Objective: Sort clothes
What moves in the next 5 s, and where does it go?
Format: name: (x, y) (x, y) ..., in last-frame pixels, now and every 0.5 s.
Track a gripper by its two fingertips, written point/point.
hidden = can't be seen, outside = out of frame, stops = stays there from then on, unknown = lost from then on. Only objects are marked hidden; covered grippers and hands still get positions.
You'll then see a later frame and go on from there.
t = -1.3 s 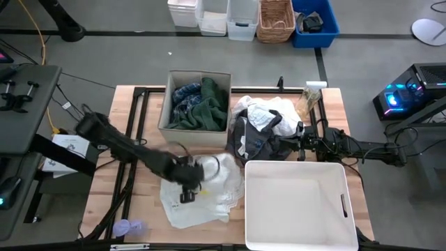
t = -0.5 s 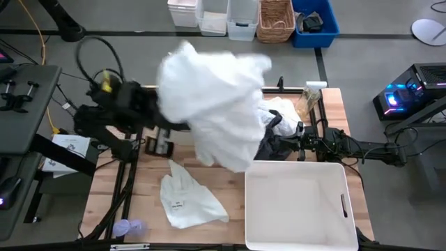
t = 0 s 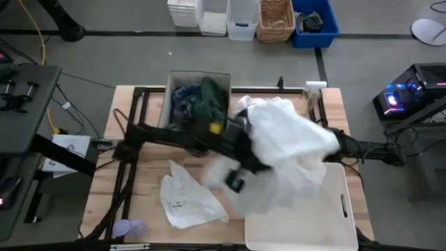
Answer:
cream white garment: (275, 159) (273, 174) (270, 189) (268, 204) (268, 205) (271, 206) (275, 209) stops
small white cloth with label: (190, 199) (190, 199) (190, 199) (190, 199) (190, 199) (190, 199) (190, 199) (190, 199) (190, 199) (194, 195) (212, 187)
robot's left gripper: (284, 162)/(284, 163) (296, 203)/(295, 205) (278, 205)/(269, 217) (220, 175)/(213, 191) (223, 184)/(223, 185) (248, 191)/(248, 191) (234, 175)/(234, 175) (179, 197)/(178, 200) (184, 194)/(184, 207) (186, 185)/(191, 197) (208, 185)/(208, 185)

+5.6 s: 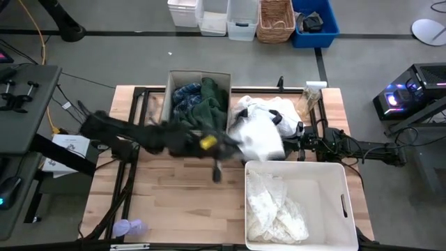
small white cloth with label: (256, 138) (261, 184) (266, 214) (266, 205) (266, 211) stops
robot's left gripper: (250, 146)/(250, 146) (273, 192)/(272, 197) (279, 175)/(277, 194) (272, 191)/(268, 197) (238, 194)/(226, 194) (203, 152)/(200, 161) (187, 127)/(184, 133) (181, 103)/(179, 106) (176, 92)/(177, 96) (176, 99)/(178, 105) (172, 100)/(175, 106)
robot's right gripper: (279, 140)/(279, 140) (279, 140)/(279, 140) (279, 140)/(279, 140) (279, 140)/(279, 140) (279, 140)/(279, 140) (279, 140)/(279, 140) (279, 140)/(279, 140) (285, 129)/(285, 129) (289, 103)/(289, 103) (275, 122)/(277, 116) (271, 129)/(270, 118)

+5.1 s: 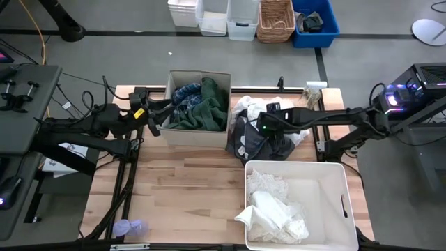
dark gray garment with pale panel: (259, 136) (258, 126) (259, 68) (217, 57) (202, 89) (201, 102) (201, 107) (201, 107) (193, 109) (181, 111) (182, 114)
gray fabric bin: (196, 109) (196, 109) (196, 109) (195, 109) (194, 109) (194, 109) (194, 109) (194, 109) (188, 110) (179, 112) (181, 115)
robot's left gripper: (172, 100)/(175, 106) (172, 100)/(175, 105) (169, 96)/(173, 101) (157, 81)/(159, 85) (139, 72)/(139, 78) (143, 73)/(144, 79) (155, 80)/(158, 84) (164, 84)/(167, 89) (163, 84)/(167, 88) (163, 84)/(166, 88) (138, 70)/(141, 74)
robot's right gripper: (270, 131)/(269, 119) (262, 112)/(262, 112) (279, 6)/(279, 6) outside (185, 49)/(185, 49) (200, 105)/(203, 96) (219, 83)/(225, 69) (253, 92)/(257, 86) (229, 105)/(230, 105) (200, 94)/(200, 94) (183, 115)/(183, 115)

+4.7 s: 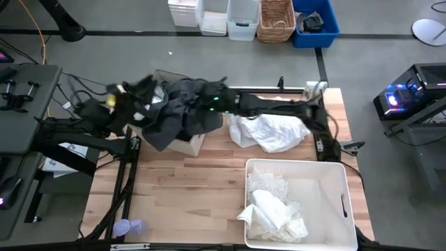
dark gray garment with pale panel: (177, 112) (185, 116) (194, 119) (202, 123) (201, 122) (201, 120) (200, 119) (200, 119) (194, 121) stops
white shirt: (269, 123) (272, 124) (274, 125) (277, 126) (277, 126) (277, 126) (277, 126) (277, 126) (273, 134) (278, 92) (288, 148)
gray fabric bin: (176, 113) (185, 116) (195, 119) (205, 121) (203, 121) (201, 121) (199, 121) (199, 121) (193, 121) stops
robot's left gripper: (154, 76)/(158, 80) (144, 77)/(149, 80) (166, 101)/(170, 103) (170, 103)/(174, 105) (169, 103)/(174, 105) (170, 103)/(175, 105) (171, 104)/(176, 107) (172, 105)/(176, 107) (171, 105)/(176, 107) (171, 104)/(175, 106) (169, 102)/(174, 104)
robot's right gripper: (188, 103)/(188, 103) (193, 124)/(193, 124) (227, 134)/(227, 134) (227, 148)/(227, 148) (210, 123)/(210, 123) (235, 108)/(239, 101) (270, 121)/(279, 115) (270, 126)/(279, 122) (269, 130)/(270, 130) (294, 92)/(294, 92) (314, 136)/(314, 136)

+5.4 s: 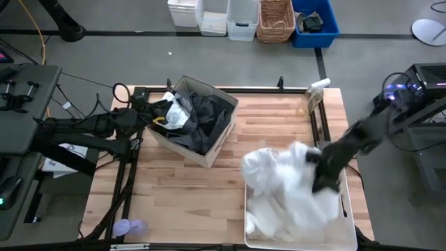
cream white garment: (275, 208) (275, 208) (272, 198) (271, 195) (272, 178) (271, 157) (269, 144) stops
small white cloth with label: (266, 216) (267, 221) (266, 213) (266, 211) (268, 195) (266, 173) (261, 158) stops
dark gray garment with pale panel: (194, 121) (194, 121) (194, 121) (194, 121) (193, 121) (193, 121) (193, 121) (192, 121) (201, 107) stops
white shirt: (291, 184) (291, 199) (288, 195) (288, 190) (285, 169) (286, 151) (284, 140) stops
gray fabric bin: (193, 121) (193, 121) (193, 121) (193, 121) (193, 121) (193, 121) (193, 121) (193, 121) (201, 110) stops
white plastic bin: (299, 206) (299, 206) (295, 193) (293, 190) (290, 171) (288, 150) (285, 139) stops
robot's left gripper: (167, 100)/(172, 101) (168, 98)/(173, 100) (172, 102)/(175, 105) (176, 114)/(178, 119) (190, 140)/(190, 140) (167, 111)/(167, 111) (172, 121)/(172, 121) (189, 172)/(189, 172) (221, 158)/(221, 158) (191, 142)/(191, 142) (181, 144)/(181, 144)
robot's right gripper: (313, 191)/(313, 191) (315, 228)/(315, 228) (302, 200)/(305, 196) (305, 186)/(308, 178) (295, 151)/(296, 150) (291, 129)/(291, 129) (289, 117)/(289, 117) (290, 114)/(290, 114) (288, 115)/(288, 115) (277, 111)/(277, 111) (282, 108)/(282, 108)

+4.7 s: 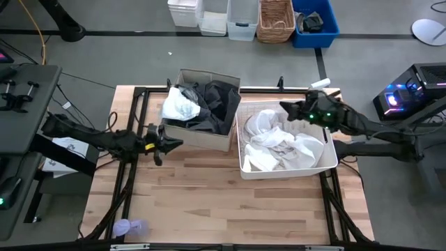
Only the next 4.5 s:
robot's right gripper: (280, 104)/(280, 104) (286, 113)/(286, 113) (294, 139)/(294, 139) (309, 134)/(309, 134) (290, 143)/(290, 143) (283, 148)/(283, 148) stops

